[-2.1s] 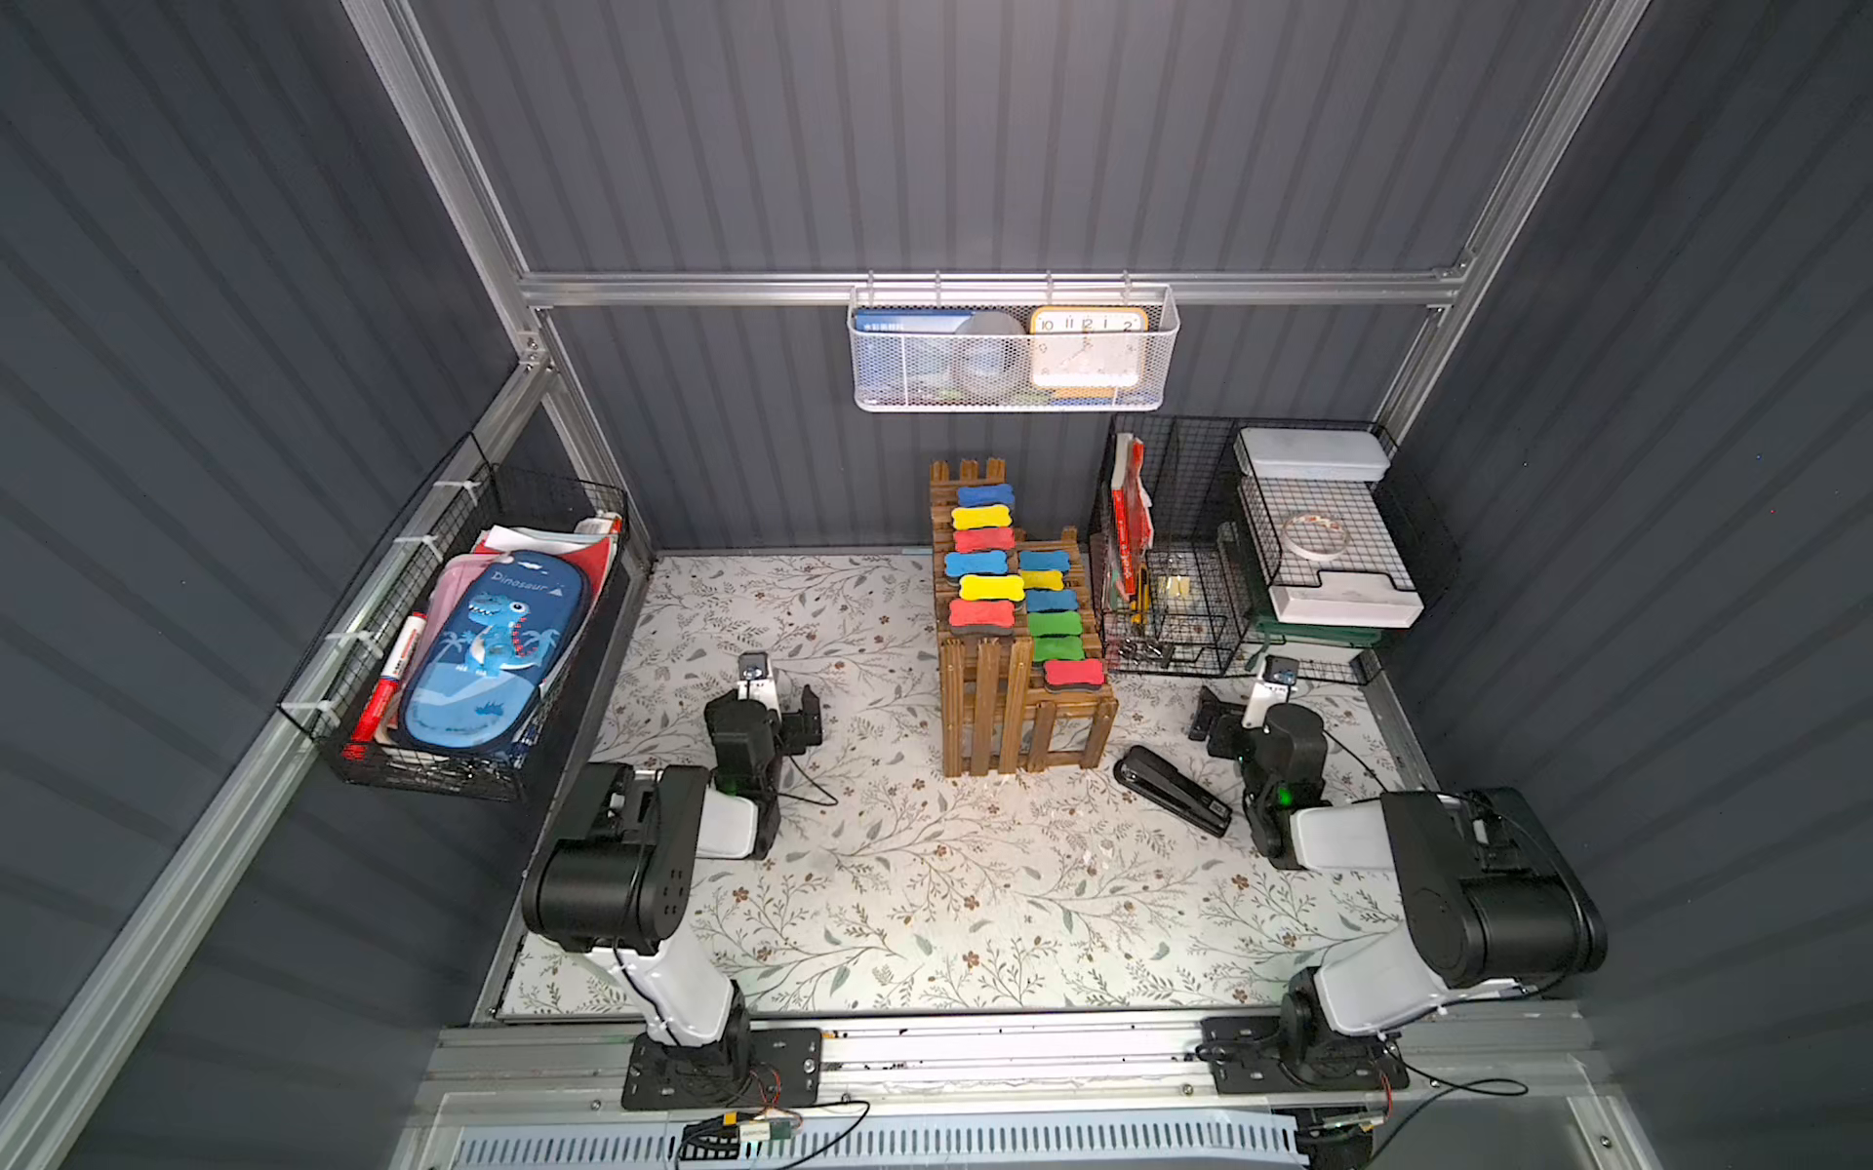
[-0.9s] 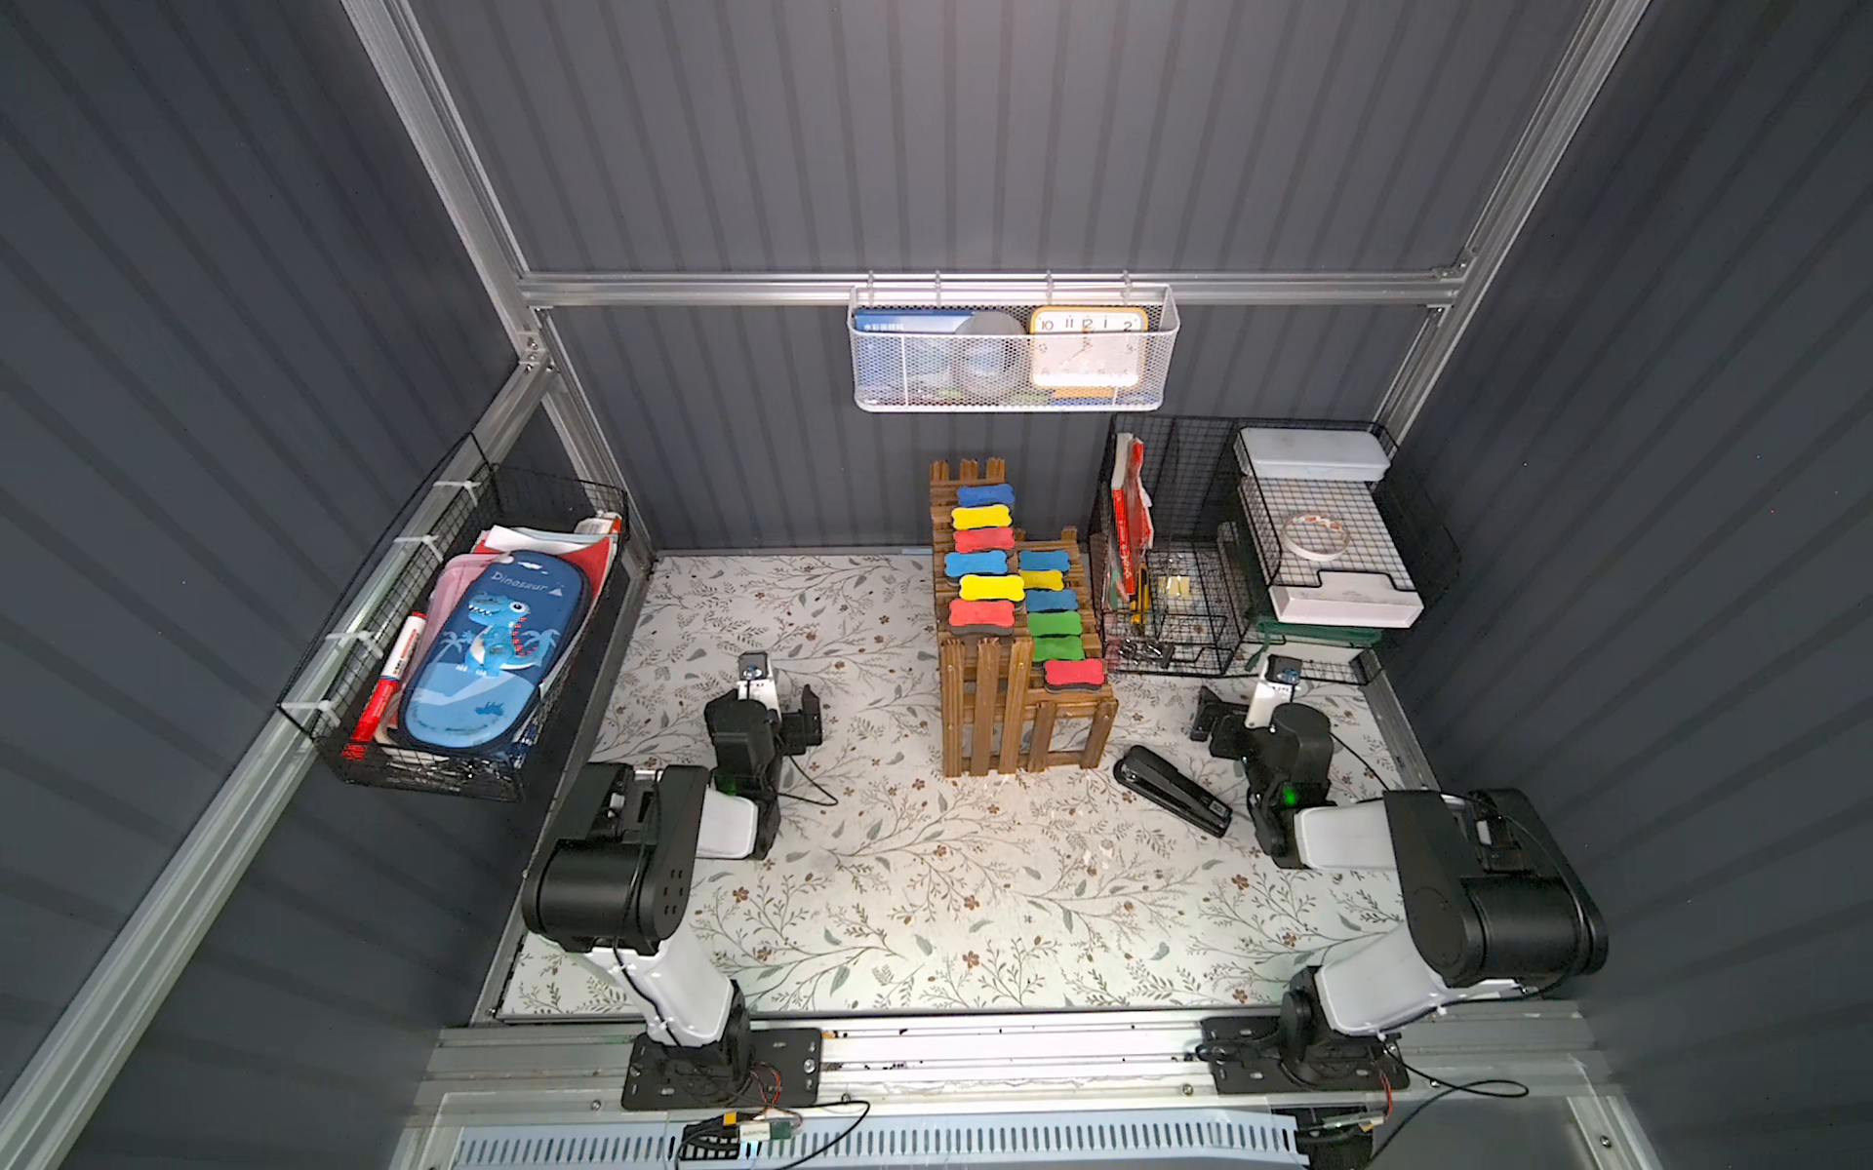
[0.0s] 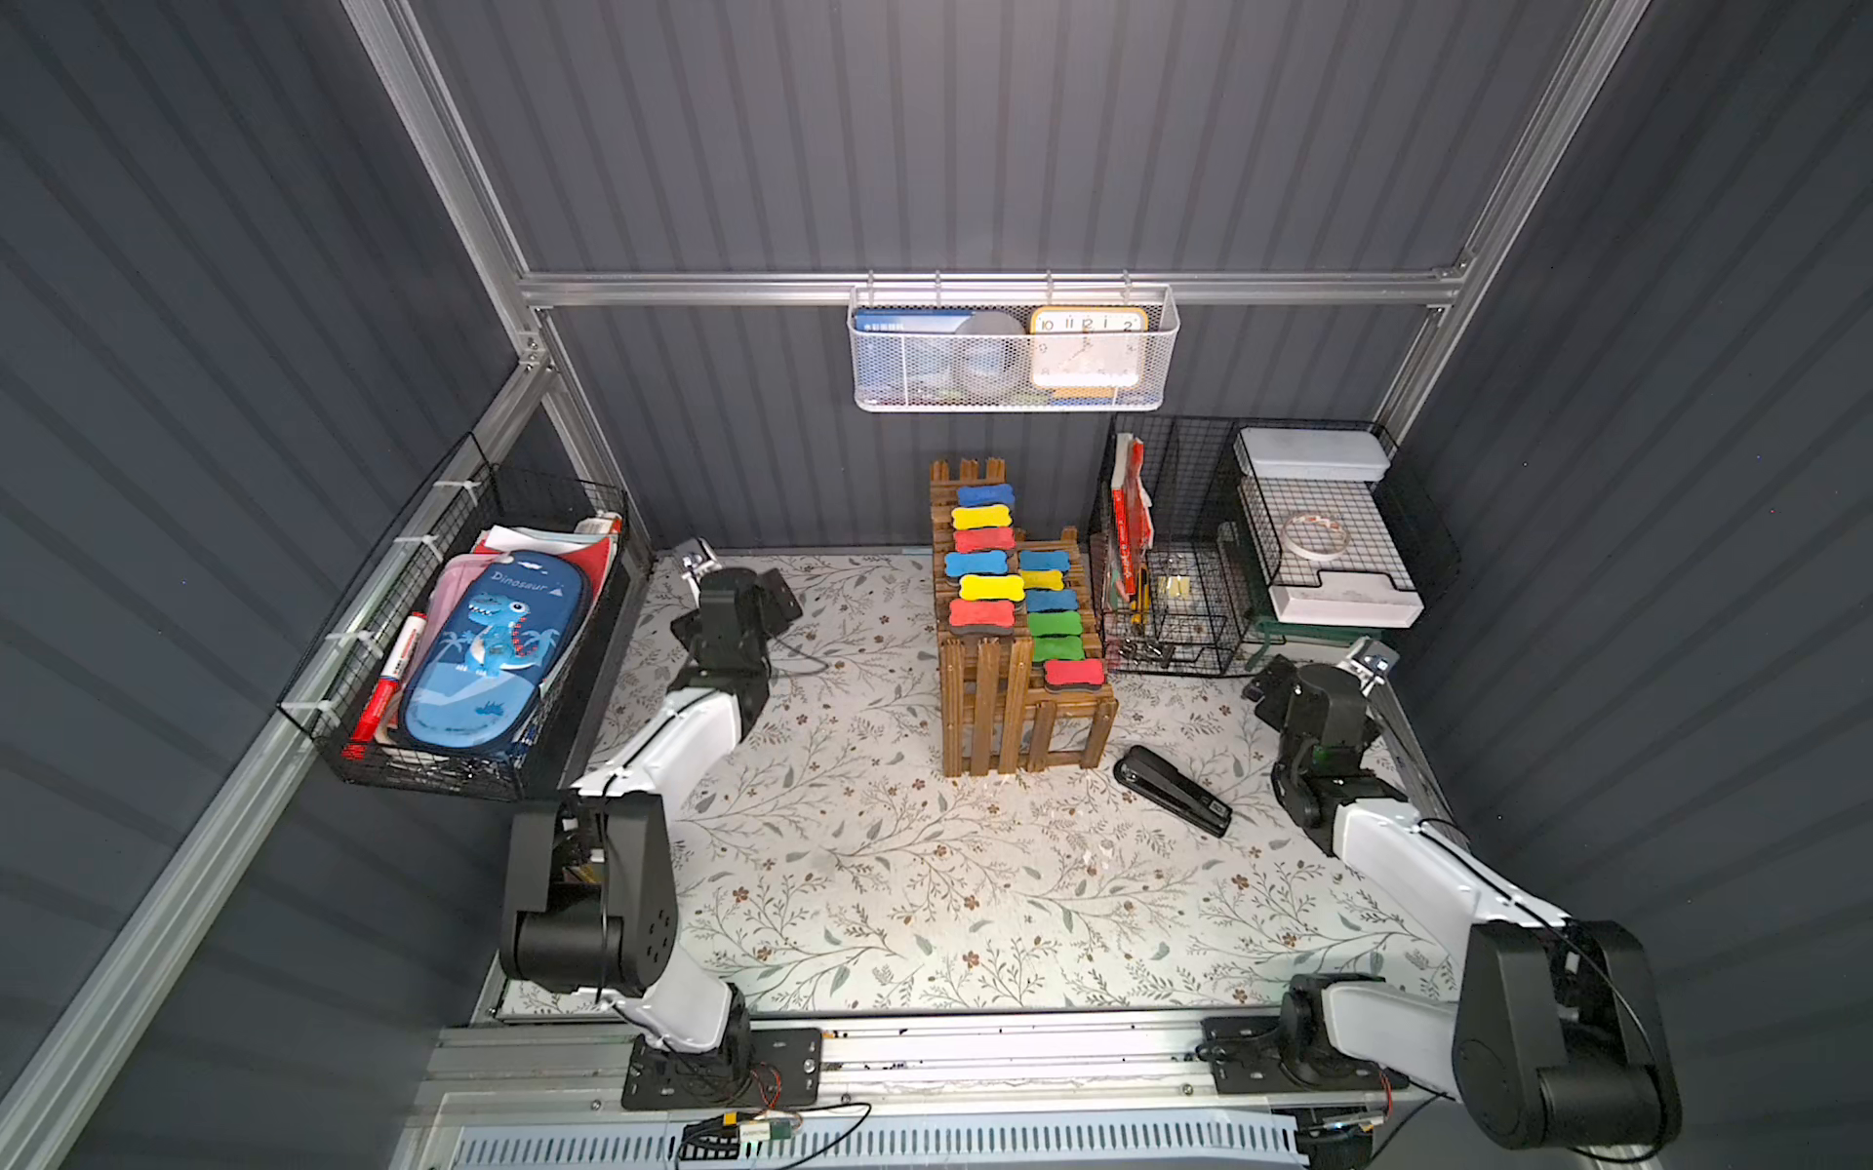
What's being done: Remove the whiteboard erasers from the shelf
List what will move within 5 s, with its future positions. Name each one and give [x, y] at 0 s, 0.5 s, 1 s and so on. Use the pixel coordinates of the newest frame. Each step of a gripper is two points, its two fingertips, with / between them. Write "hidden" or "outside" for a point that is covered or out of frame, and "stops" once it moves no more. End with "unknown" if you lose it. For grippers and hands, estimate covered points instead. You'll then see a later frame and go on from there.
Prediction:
wooden two-tier shelf: [1013, 626] [1013, 626] [1013, 626] [1005, 626] [976, 626] [945, 624] stops
yellow eraser: [980, 518] [980, 518] [980, 518] [978, 515] [961, 515] [942, 508] stops
red eraser: [983, 538] [983, 538] [983, 538] [978, 538] [954, 538] [926, 529] stops
light blue eraser: [975, 565] [975, 565] [975, 565] [970, 562] [938, 559] [902, 548] stops
left gripper: [705, 585]/[778, 570] [749, 559]/[796, 559] [849, 547]/[872, 579] [841, 547]/[872, 594] [833, 547]/[865, 599] [825, 554]/[857, 611] stops
right gripper: [1267, 661]/[1335, 667] [1238, 661]/[1270, 635] [1147, 699]/[1174, 670] [1113, 709]/[1132, 675] [1059, 722]/[1079, 690] [993, 743]/[1011, 711] [1015, 675]/[1027, 644] [1071, 573]/[1074, 544] [1057, 566]/[1067, 539] stops

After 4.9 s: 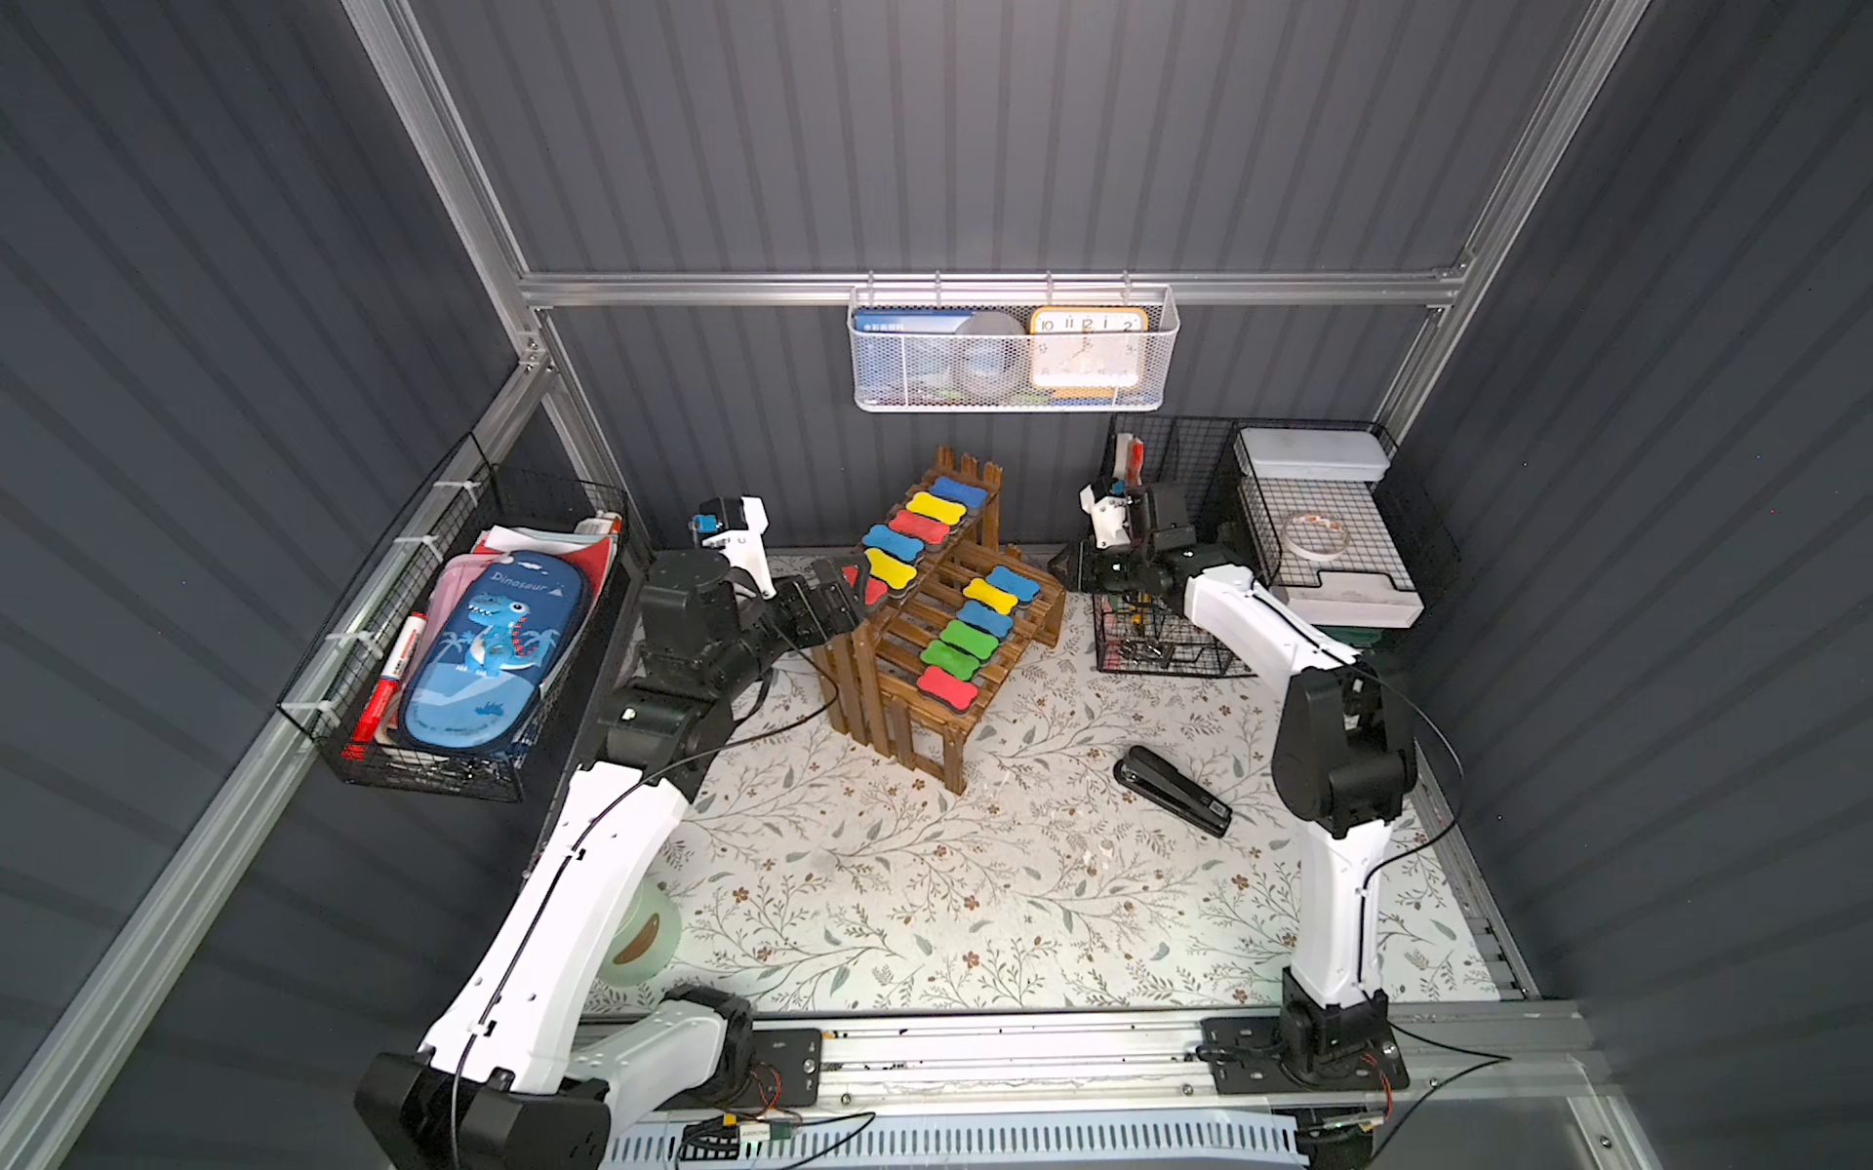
wooden two-tier shelf: [936, 623] [930, 618] [917, 609] [917, 605] [941, 612] [969, 624] [980, 632] stops
dark blue eraser: [960, 491] [961, 494] [962, 499] [977, 506] [1012, 522] [1046, 539] [1059, 547] [1059, 545] [1059, 544] [1059, 544] hidden
yellow eraser: [936, 506] [936, 506] [934, 506] [946, 508] [980, 519] [1011, 533] stops
red eraser: [919, 526] [915, 524] [907, 519] [915, 516] [947, 521] [978, 533] stops
light blue eraser: [893, 544] [887, 539] [876, 527] [882, 517] [915, 518] [946, 527] stops
left gripper: [828, 559]/[860, 617] [827, 559]/[859, 618] [826, 561]/[856, 620] [823, 566]/[850, 624] [816, 567]/[846, 629] [817, 568]/[846, 632] [821, 571]/[849, 633] [842, 583]/[862, 643] [862, 596]/[873, 654] [872, 608]/[881, 667] [872, 608]/[881, 667]
right gripper: [1051, 573]/[1062, 547] [1050, 588]/[1059, 560] [1048, 621]/[1053, 587] [1046, 653]/[1046, 615] [1055, 689]/[1058, 651] [1078, 717]/[1081, 679] [1092, 725]/[1095, 687] [1098, 675]/[1099, 634] [1096, 621]/[1096, 578] [1049, 553]/[1049, 513] [1059, 556]/[1059, 518]

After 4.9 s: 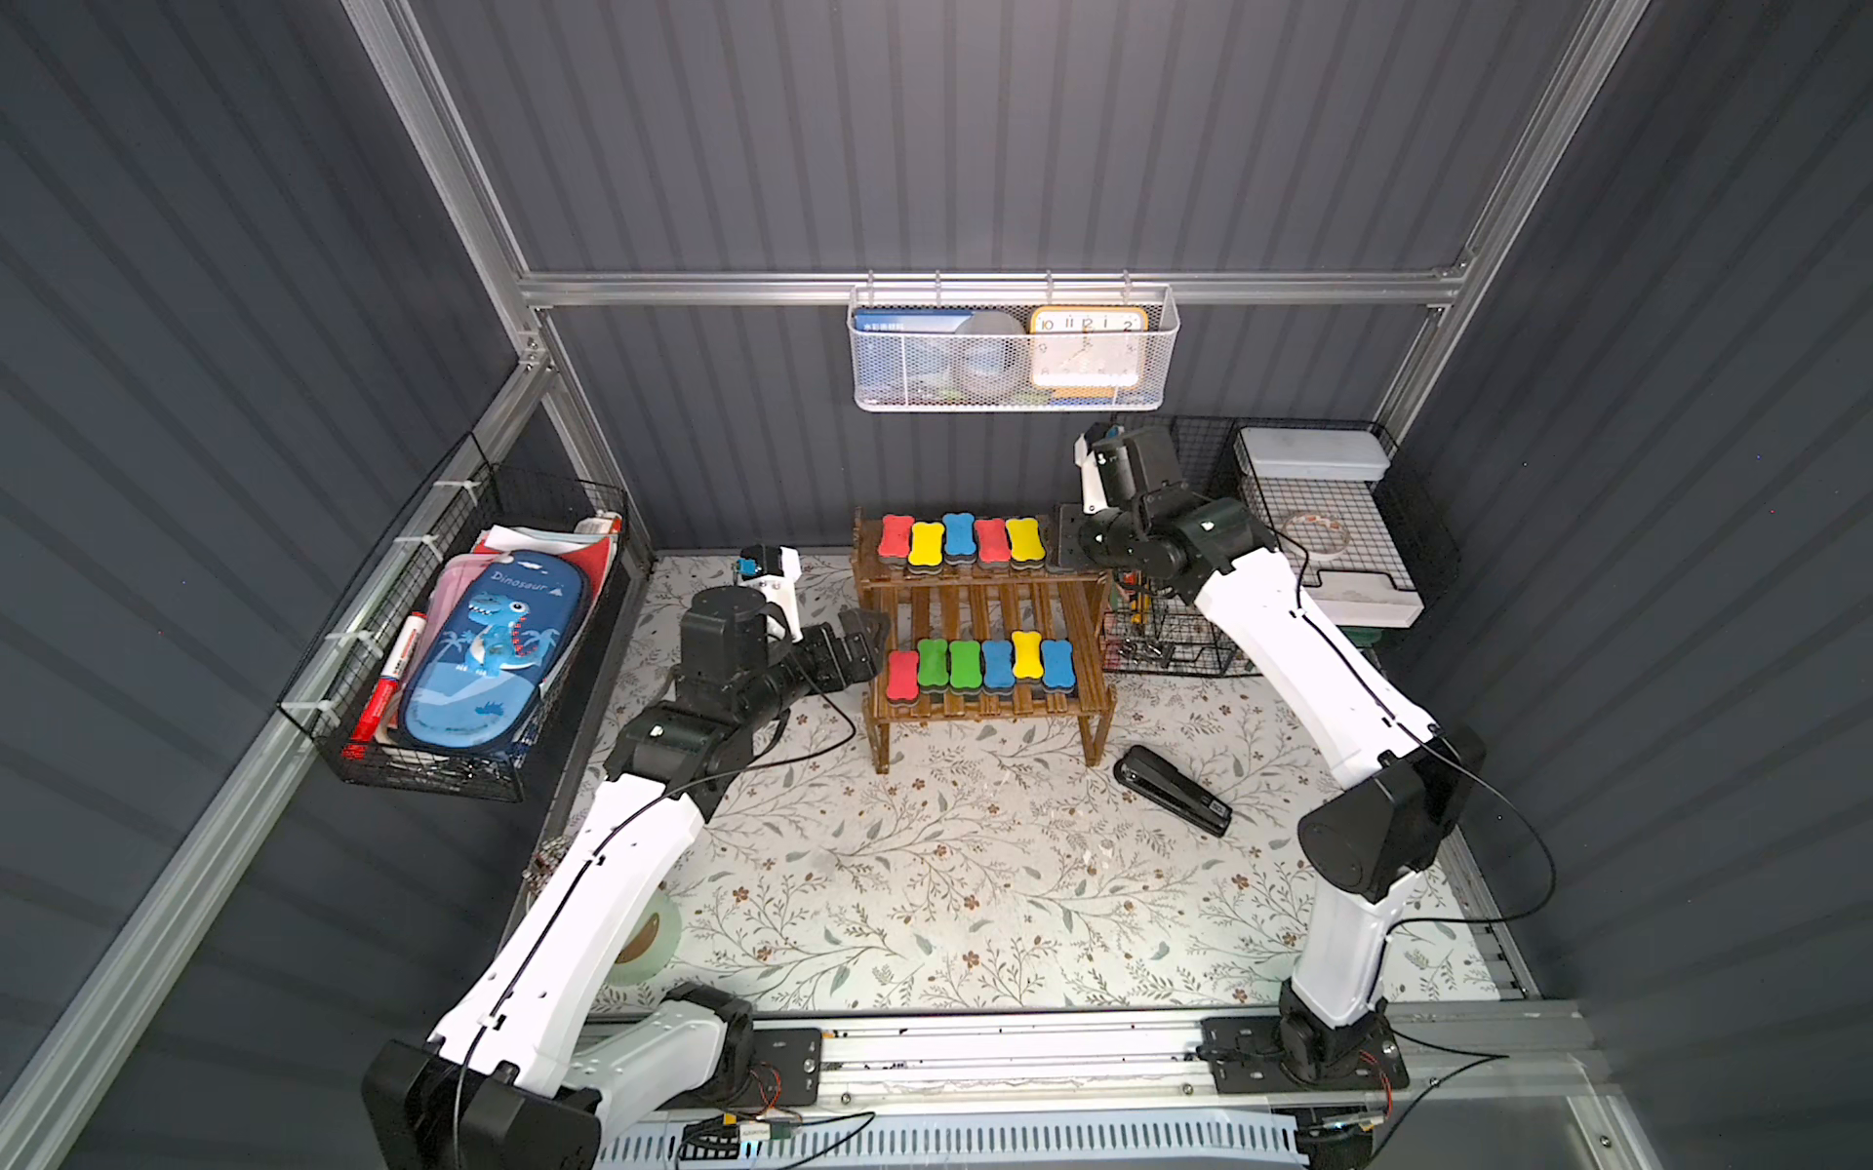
dark blue eraser: hidden hidden hidden hidden [1089, 529] [1108, 688] [1074, 792] [1068, 815] stops
right gripper: [1059, 556]/[1059, 518] [1055, 557]/[1055, 519] [1054, 559]/[1054, 521] [1054, 559]/[1054, 521] [1081, 553]/[1081, 515] [1105, 711]/[1105, 671] [1071, 815]/[1071, 774] [1063, 833]/[1063, 792] [1060, 802]/[1056, 761] [1051, 719]/[1045, 675] [1039, 585]/[1033, 541]

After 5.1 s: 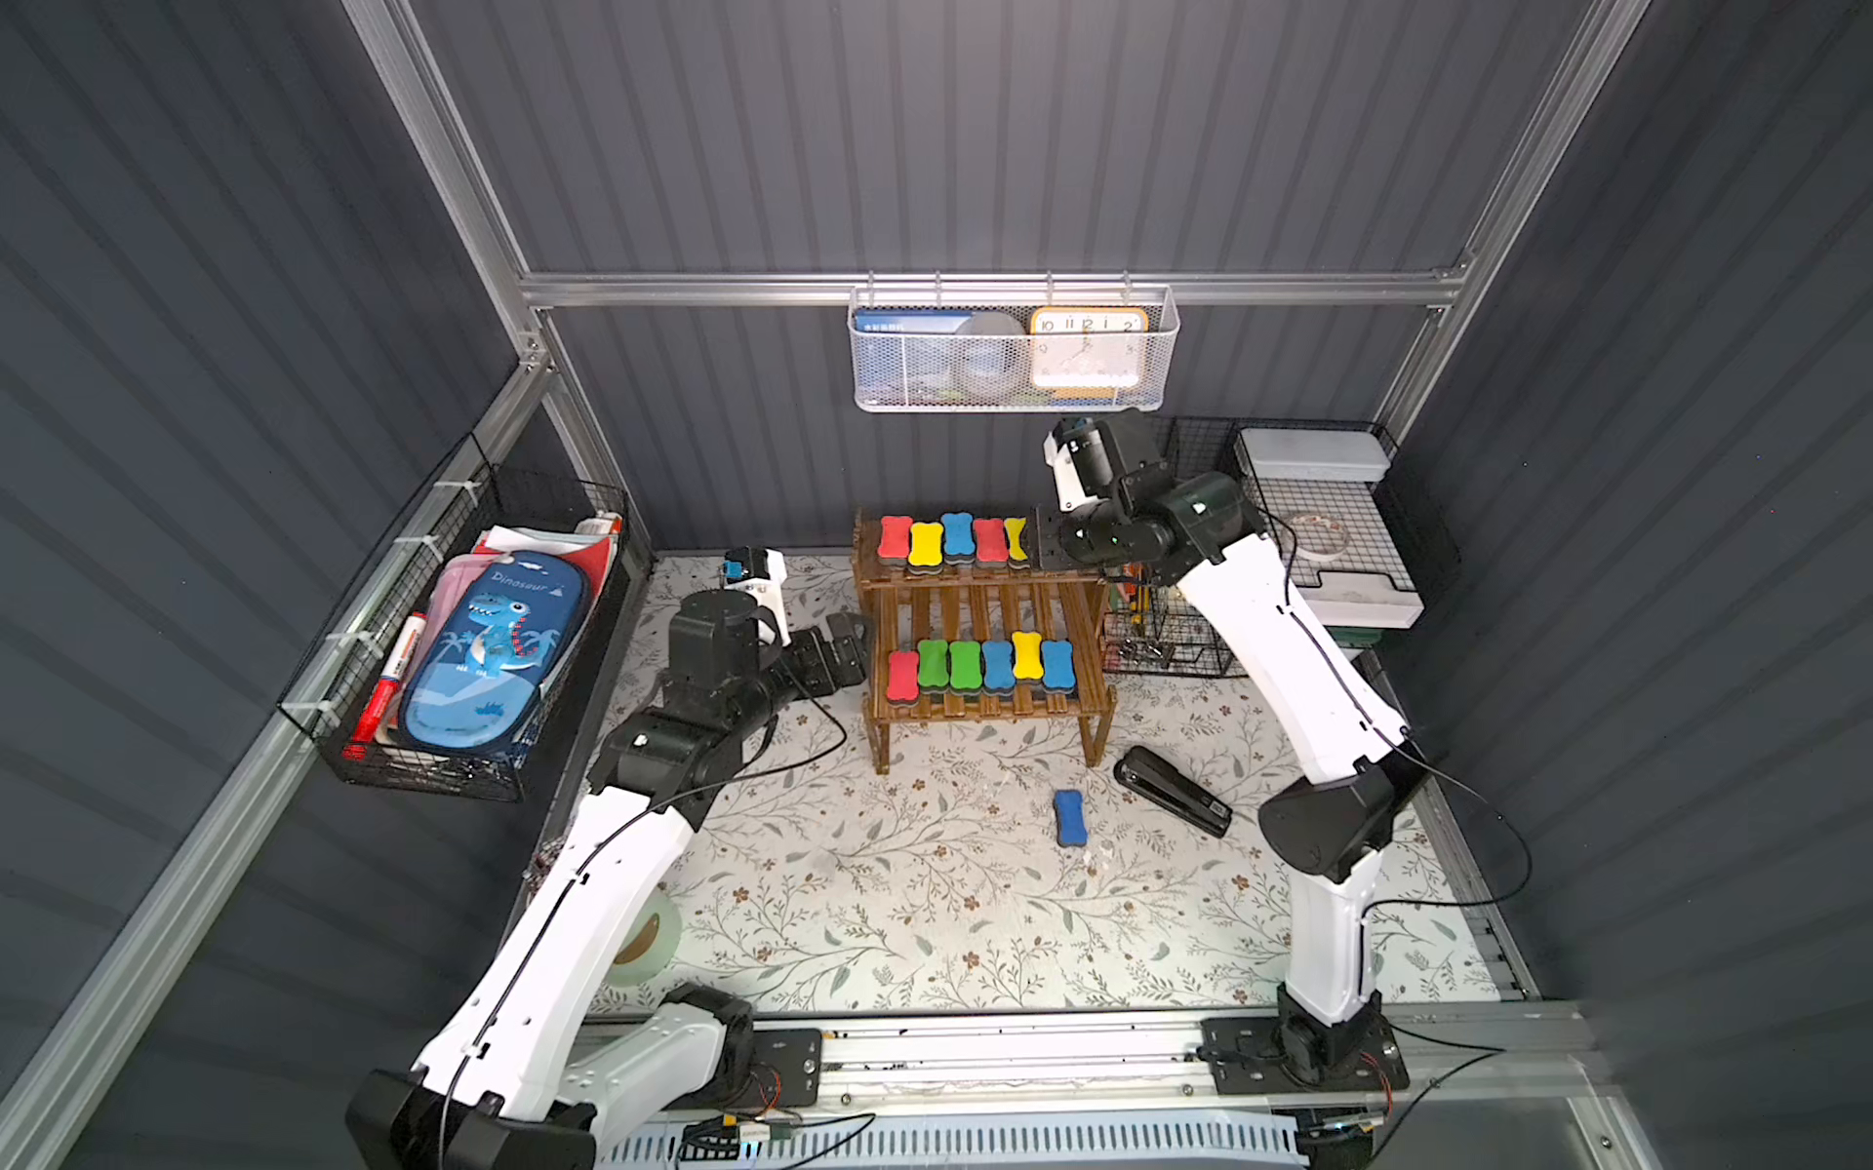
right gripper: [1036, 559]/[1030, 515] [1019, 559]/[1016, 518] [1013, 559]/[1013, 518] [1015, 556]/[1015, 518] [1016, 556]/[1016, 518] [1016, 556]/[1016, 518] [1030, 554]/[1028, 516] [1035, 553]/[1032, 515] [1034, 553]/[1031, 515] [1046, 576]/[1042, 538] [1064, 607]/[1059, 569]

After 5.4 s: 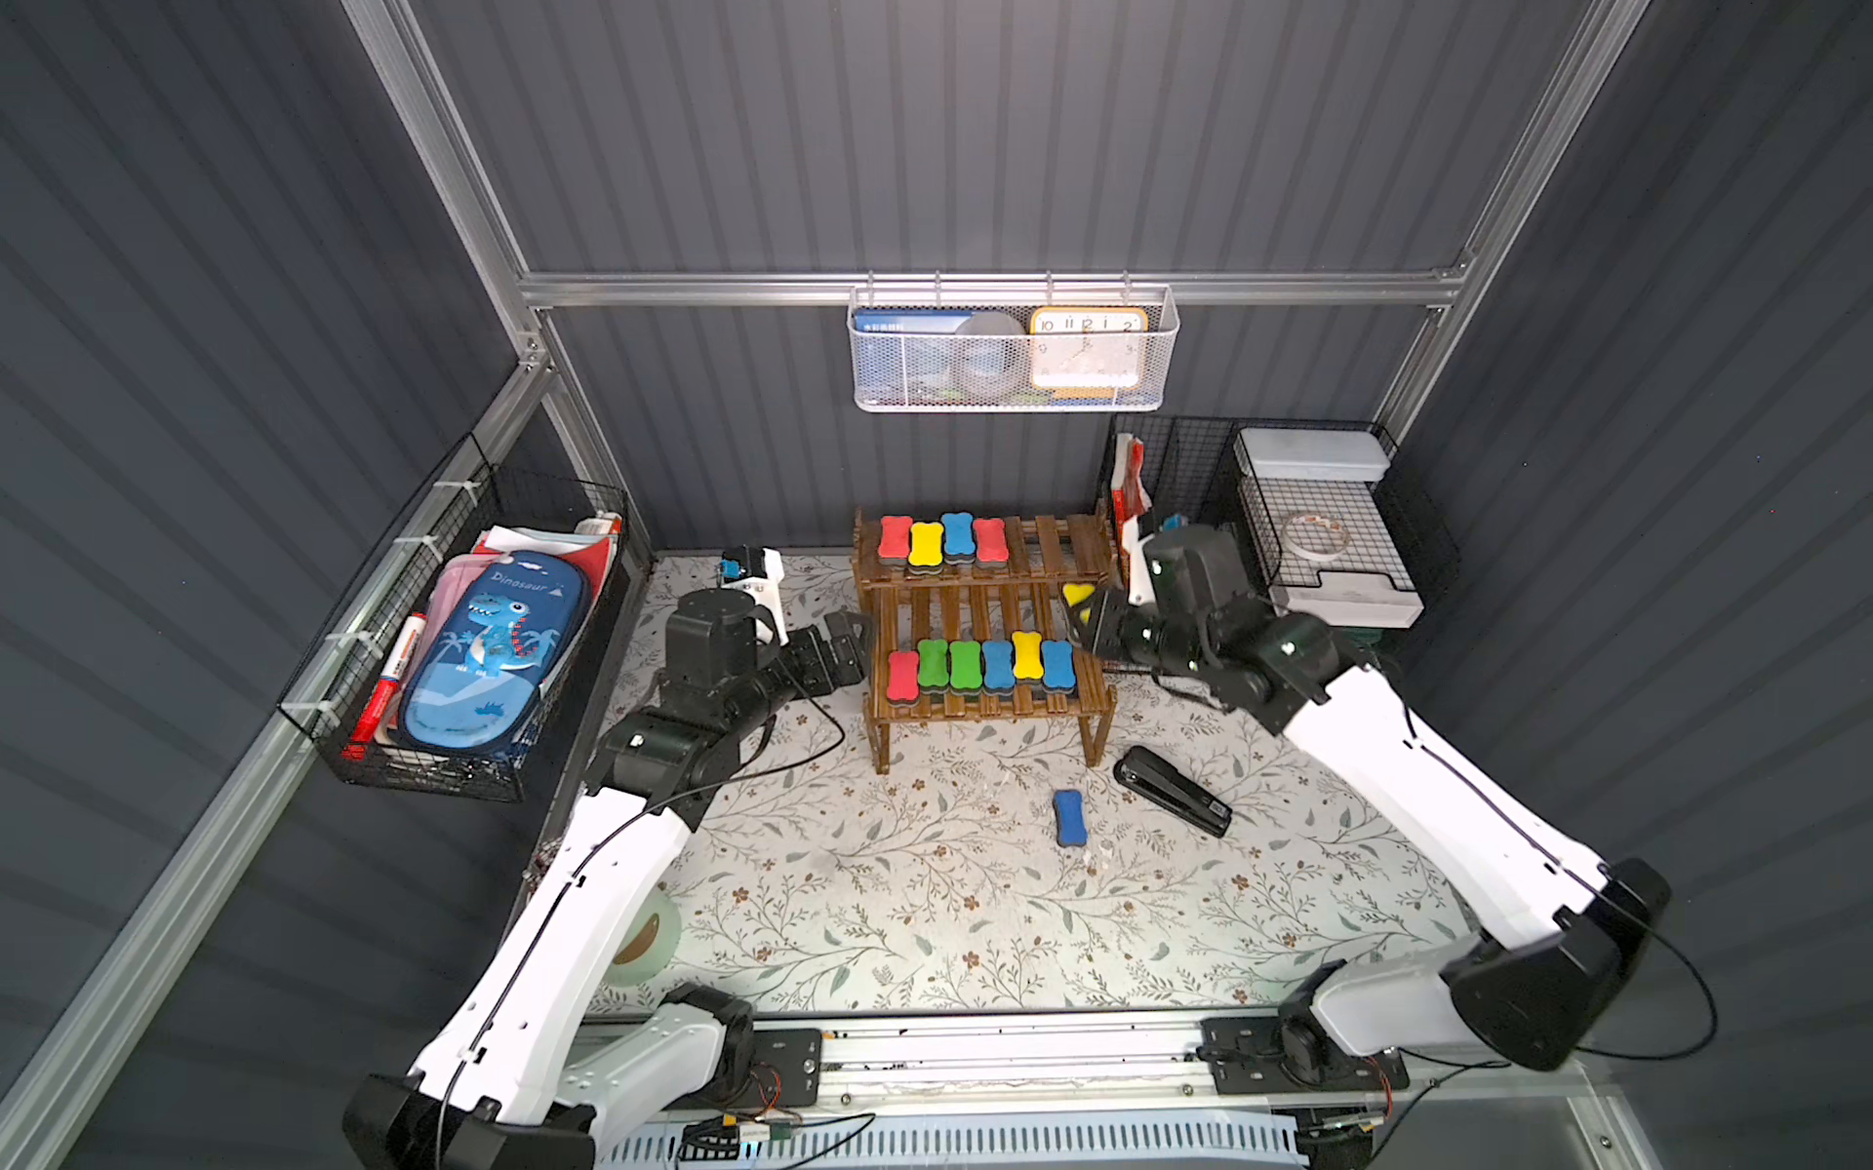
yellow eraser: [1080, 605] hidden hidden hidden [1024, 816] stops
right gripper: [1080, 635]/[1074, 597] [1058, 701]/[1054, 663] [1036, 766]/[1034, 728] [1018, 814]/[1018, 775] [1018, 776]/[1020, 730] [1017, 663]/[1014, 611] [979, 532]/[976, 486] [989, 545]/[986, 502] [997, 553]/[994, 512] [1007, 553]/[1005, 509] [990, 553]/[987, 509]

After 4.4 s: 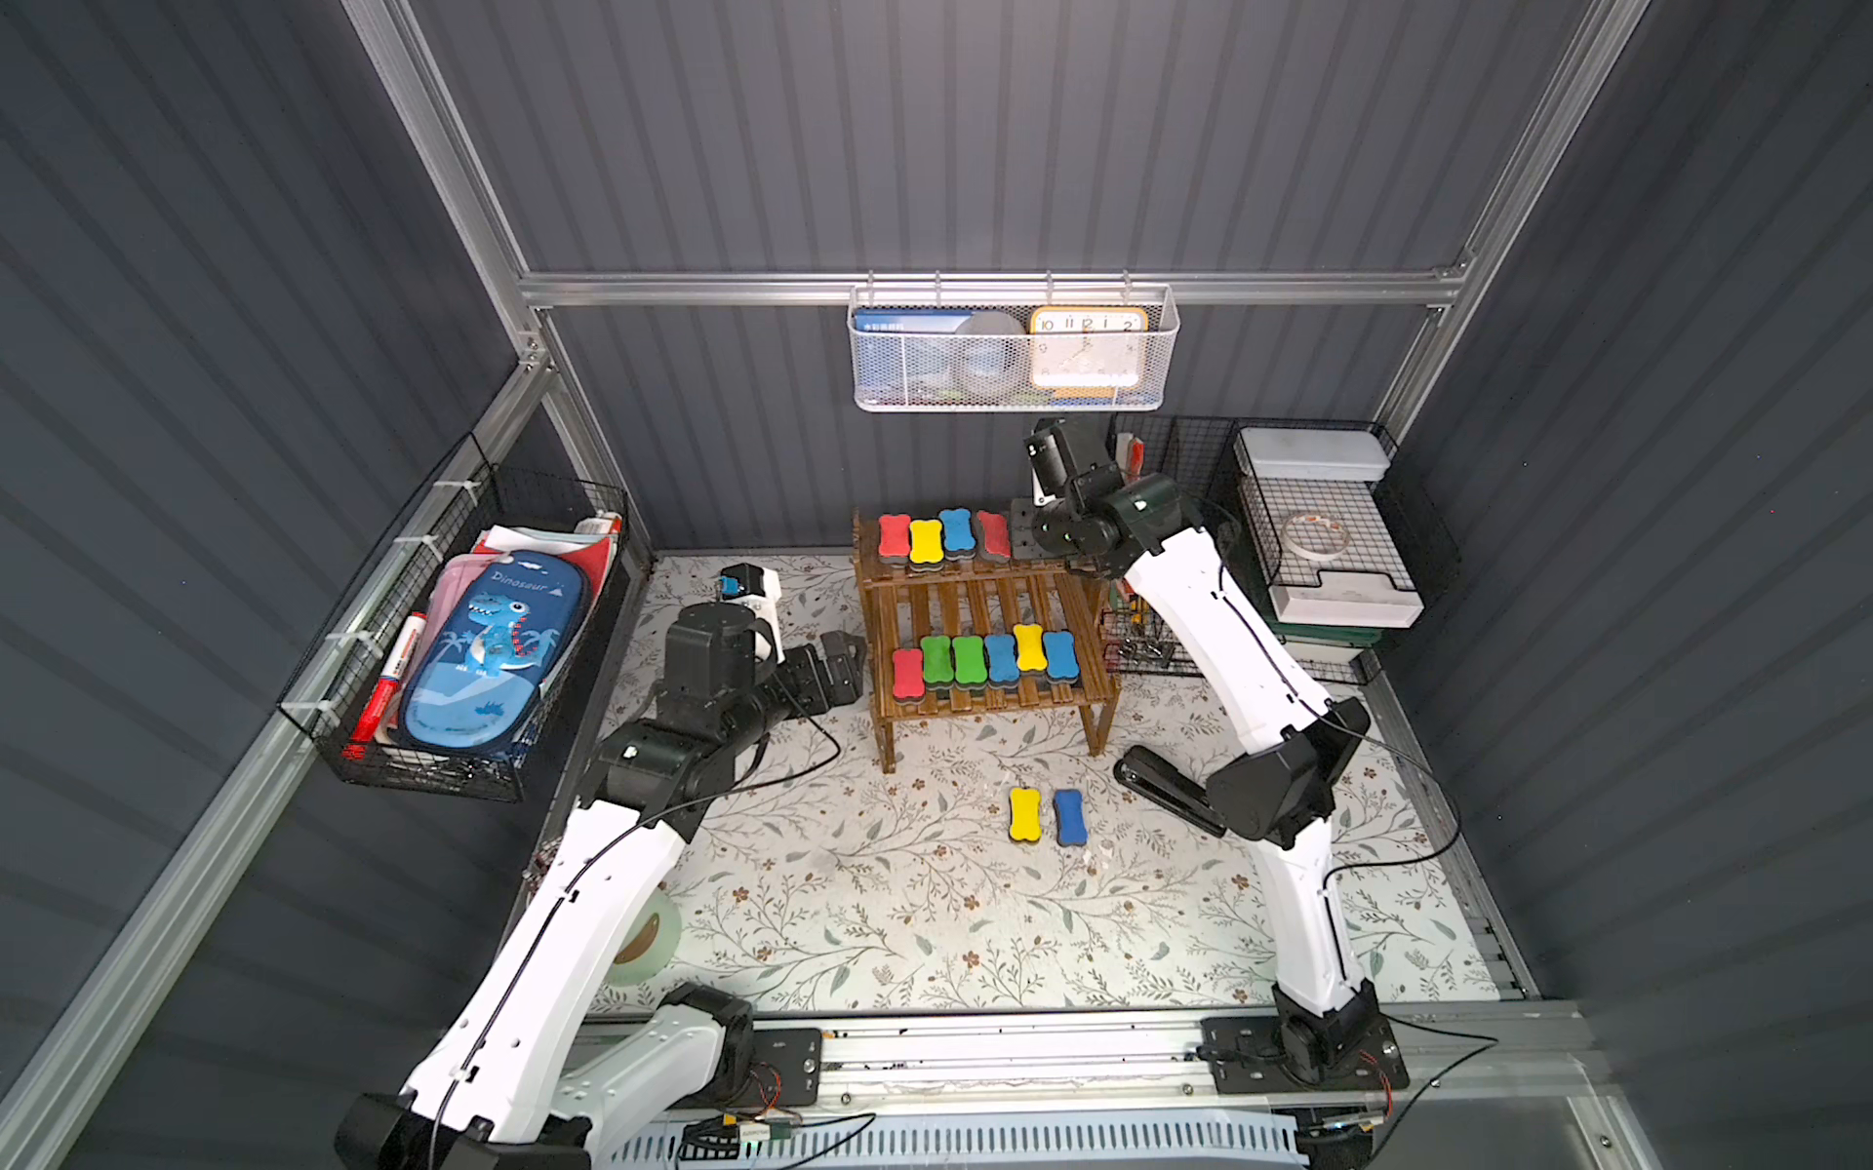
red eraser: [992, 535] [992, 535] hidden hidden [992, 532] hidden hidden [1003, 535] [1035, 601] [1038, 775] [1008, 806]
right gripper: [1013, 553]/[1010, 509] [991, 553]/[988, 509] [986, 553]/[983, 509] [983, 553]/[980, 509] [988, 553]/[987, 514] [991, 553]/[991, 515] [996, 550]/[996, 517] [1009, 548]/[1009, 523] [1045, 612]/[1045, 589] [1047, 782]/[1045, 760] [1014, 814]/[1011, 793]

